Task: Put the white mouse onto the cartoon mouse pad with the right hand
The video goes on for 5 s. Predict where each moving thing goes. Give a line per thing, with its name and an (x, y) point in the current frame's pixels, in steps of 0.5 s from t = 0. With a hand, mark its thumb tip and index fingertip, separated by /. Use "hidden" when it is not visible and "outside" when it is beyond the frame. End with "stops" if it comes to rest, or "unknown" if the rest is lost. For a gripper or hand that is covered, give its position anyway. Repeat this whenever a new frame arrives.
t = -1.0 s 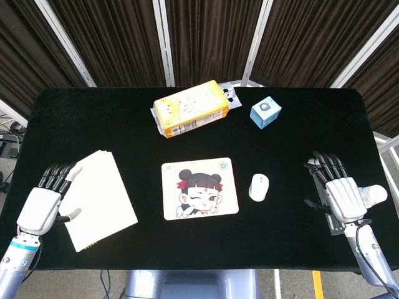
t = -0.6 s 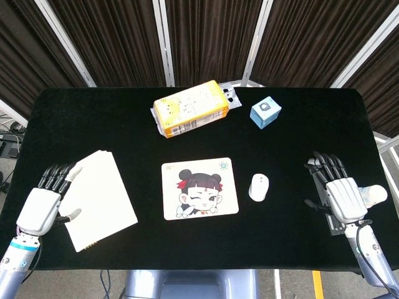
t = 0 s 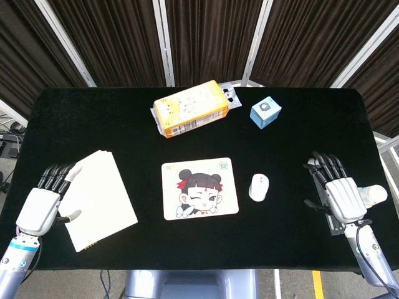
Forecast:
white computer mouse: (259, 188) (259, 188) (259, 188) (259, 188) (258, 186) (258, 184) (259, 184) (259, 184) (257, 184) (244, 183) (218, 186)
right robot hand: (304, 201)/(304, 164) (300, 199)/(295, 164) (287, 188)/(271, 161) (267, 195)/(245, 174) (259, 195)/(236, 179) (262, 190)/(240, 176) (265, 188)/(246, 173) (265, 189)/(246, 176) (263, 190)/(243, 177) (249, 190)/(230, 178) (224, 193)/(205, 183)

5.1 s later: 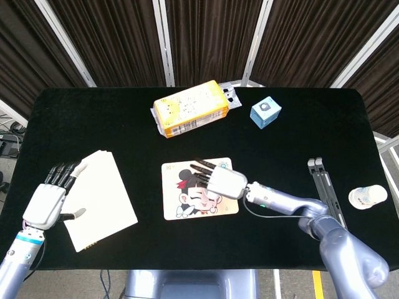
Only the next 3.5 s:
white computer mouse: (213, 186) (201, 184) stops
right robot hand: (219, 194)/(199, 184) (208, 192)/(185, 186) (206, 193)/(183, 190) (207, 194)/(183, 191) (207, 194)/(180, 189) (209, 190)/(180, 179) (237, 183)/(216, 156) (280, 192)/(277, 154)

